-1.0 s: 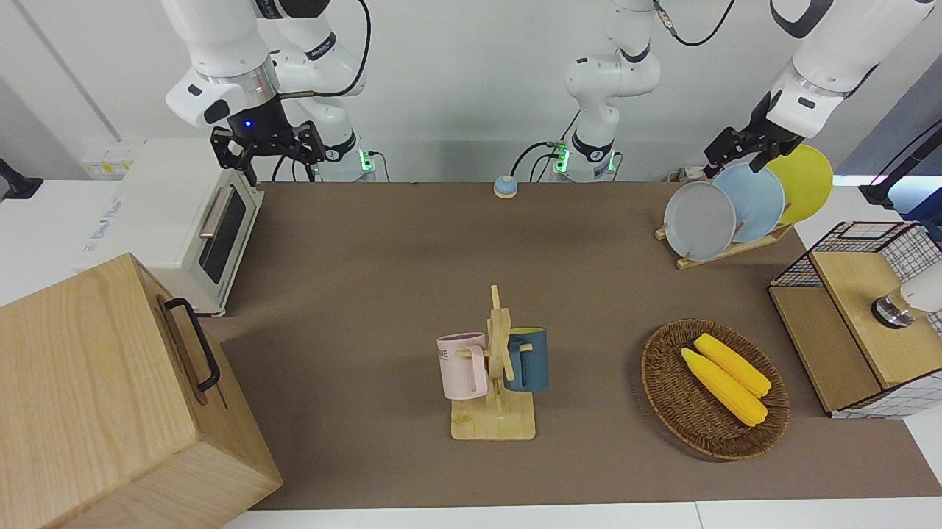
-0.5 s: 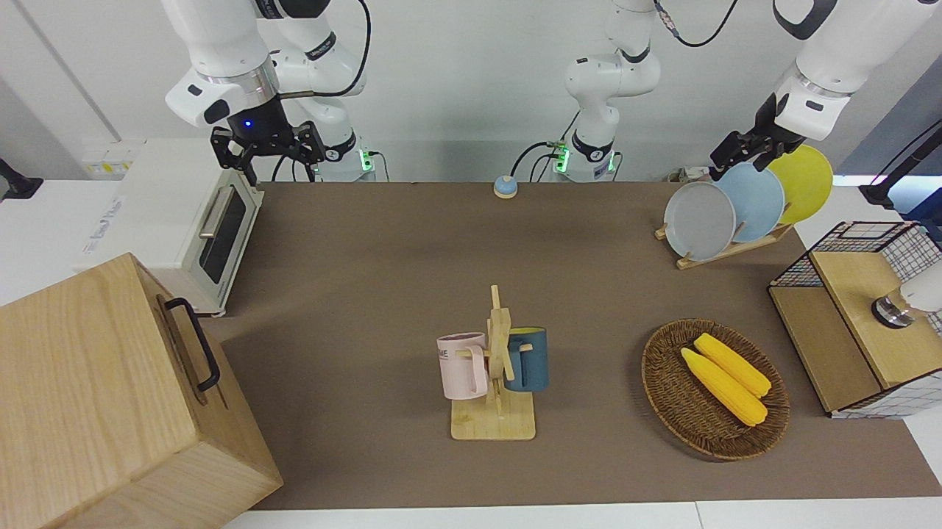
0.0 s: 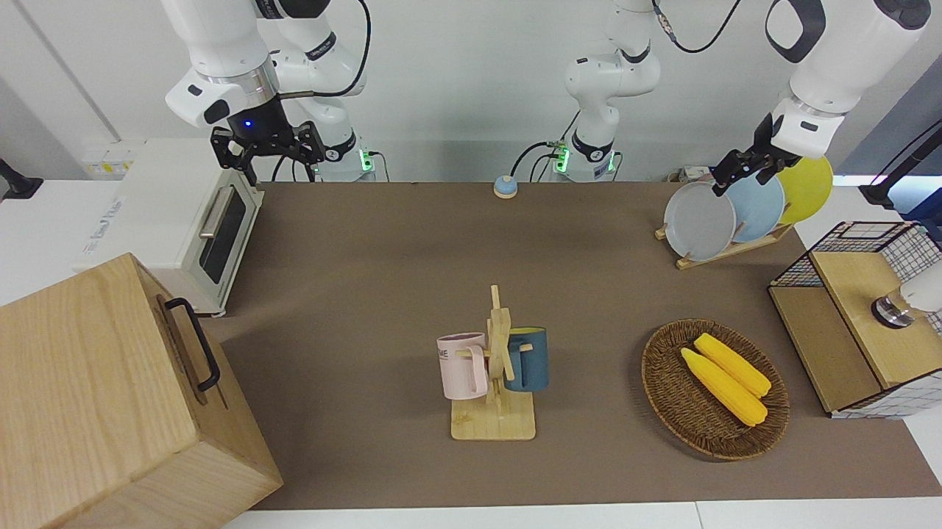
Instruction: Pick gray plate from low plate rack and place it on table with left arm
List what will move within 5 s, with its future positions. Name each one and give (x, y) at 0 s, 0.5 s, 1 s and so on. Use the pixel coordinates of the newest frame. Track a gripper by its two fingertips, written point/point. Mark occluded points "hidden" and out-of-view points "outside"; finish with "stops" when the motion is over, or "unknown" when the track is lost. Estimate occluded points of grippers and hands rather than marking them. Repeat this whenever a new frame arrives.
gray plate: (699, 220) (699, 220) (699, 220) (699, 220) (699, 220) (699, 220) (702, 218) (705, 217) (694, 218) (672, 224) (647, 233)
robot's left gripper: (718, 193)/(758, 182) (711, 215)/(752, 201) (704, 209)/(745, 196) (700, 205)/(740, 193) (705, 203)/(733, 194) (716, 200)/(722, 198) (718, 199)/(723, 197) (723, 192)/(728, 190) (715, 195)/(720, 193) (698, 196)/(703, 194) (657, 215)/(661, 214)

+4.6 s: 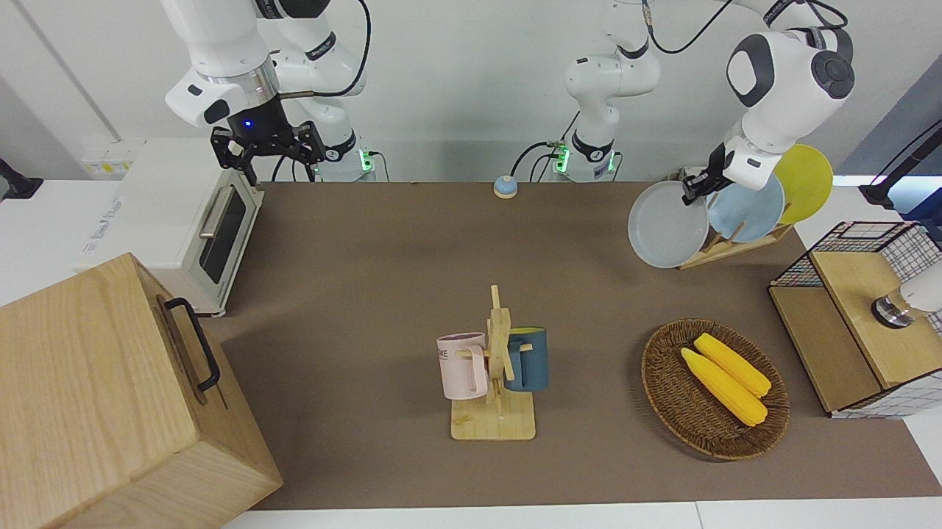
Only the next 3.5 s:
gray plate: (668, 225) (641, 235) (614, 245) (605, 247) (597, 253) stops
robot's left gripper: (688, 200)/(692, 199) (651, 218)/(655, 217) (631, 226)/(635, 225) (624, 227)/(630, 225) (609, 229)/(637, 220) (642, 228)/(677, 219) (677, 197)/(715, 185) (694, 179)/(734, 167)

